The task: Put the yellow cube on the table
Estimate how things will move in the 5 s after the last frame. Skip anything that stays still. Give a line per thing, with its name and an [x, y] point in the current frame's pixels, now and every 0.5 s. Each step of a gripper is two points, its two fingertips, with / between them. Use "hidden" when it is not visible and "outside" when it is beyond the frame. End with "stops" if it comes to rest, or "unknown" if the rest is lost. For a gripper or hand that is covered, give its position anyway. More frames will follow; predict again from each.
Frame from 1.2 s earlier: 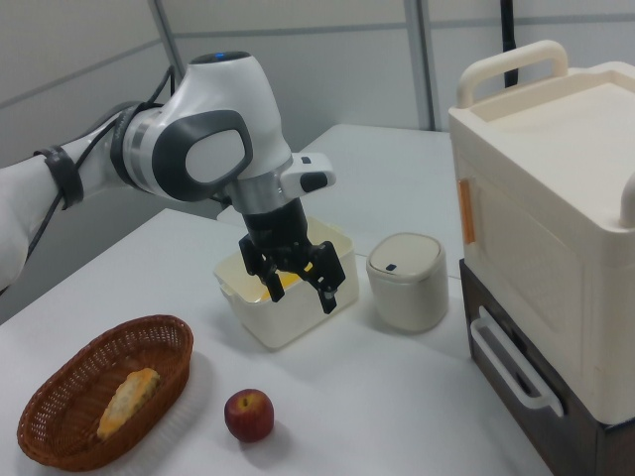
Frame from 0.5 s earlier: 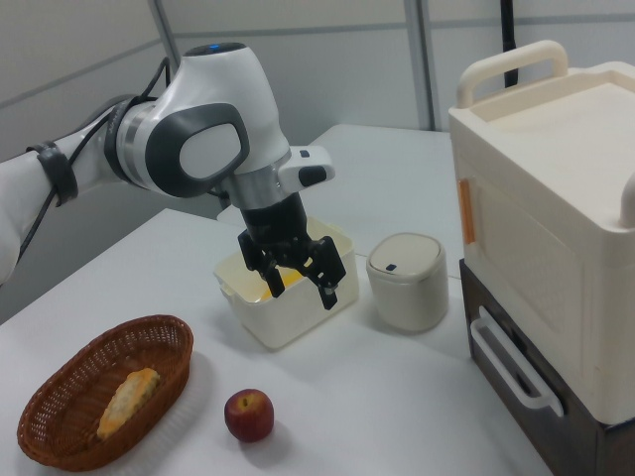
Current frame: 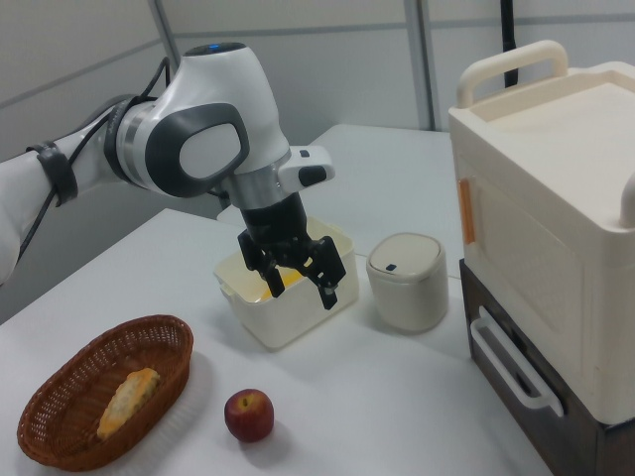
gripper: [330, 305]/[282, 294] [323, 312]/[275, 301] [317, 325]/[269, 312] [315, 340]/[267, 327] [314, 347]/[266, 333] [375, 388]/[321, 364] outside/[367, 444] outside outside outside [436, 474]/[402, 459]

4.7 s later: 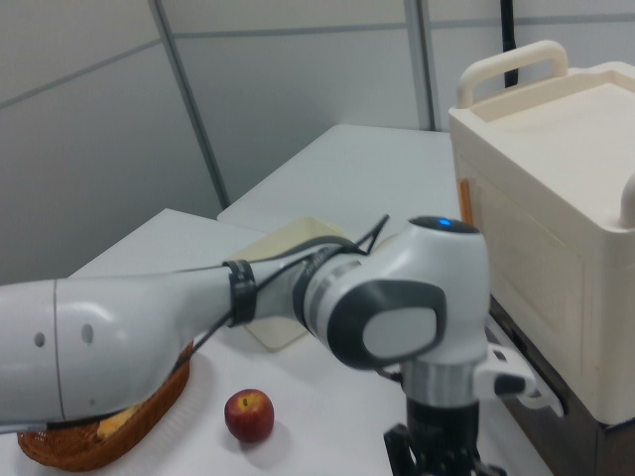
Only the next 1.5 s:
gripper: outside [413, 443]/[381, 430] [376, 399]/[335, 382] [367, 336]/[317, 321]

